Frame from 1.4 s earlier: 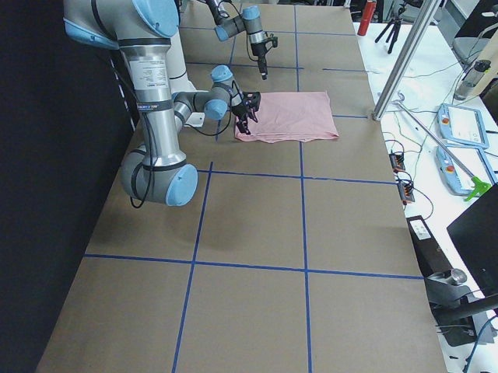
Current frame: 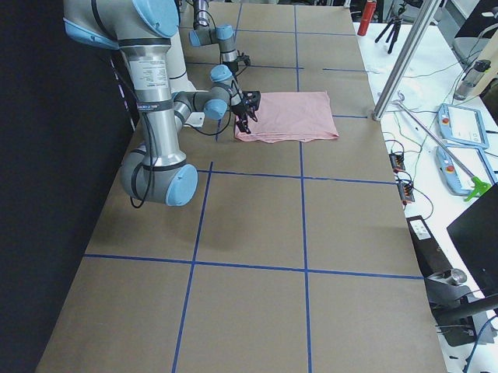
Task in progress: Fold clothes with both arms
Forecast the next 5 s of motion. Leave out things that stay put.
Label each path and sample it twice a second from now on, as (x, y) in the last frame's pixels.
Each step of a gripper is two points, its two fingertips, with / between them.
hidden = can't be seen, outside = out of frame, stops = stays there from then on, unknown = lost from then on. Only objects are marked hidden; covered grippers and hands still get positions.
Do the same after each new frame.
robot's right gripper: (253, 119)/(250, 133) (253, 118)/(250, 133) (250, 115)/(246, 129) (247, 120)/(243, 131) (247, 127)/(243, 135) (247, 128)/(244, 135) (247, 128)/(244, 135) (246, 129)/(243, 136) (245, 130)/(243, 136) (243, 132)/(242, 133) (242, 125)/(242, 125)

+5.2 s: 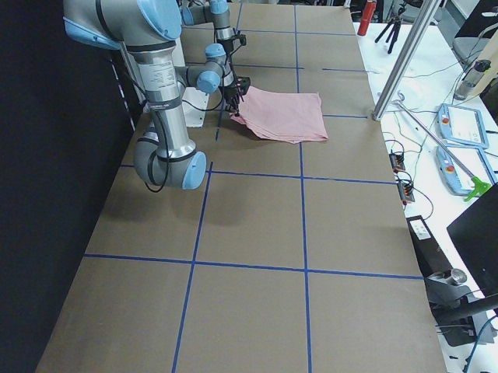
pink cloth: (278, 113) (272, 114) (266, 114) (263, 114) (266, 115) (269, 116) stops
robot's left gripper: (233, 82)/(233, 82) (222, 58)/(222, 58) (231, 65)/(231, 65) (256, 75)/(256, 75) (276, 84)/(276, 84) (279, 87)/(279, 87) (284, 76)/(282, 81) (285, 51)/(281, 58) (299, 13)/(291, 22) outside/(289, 1) outside
robot's right gripper: (239, 118)/(239, 118) (223, 99)/(223, 100) (229, 103)/(229, 104) (250, 113)/(249, 114) (270, 120)/(270, 120) (281, 123)/(281, 124) (280, 111)/(278, 120) (282, 101)/(280, 114) (286, 121)/(289, 136) (280, 189)/(288, 209) (261, 231)/(266, 258)

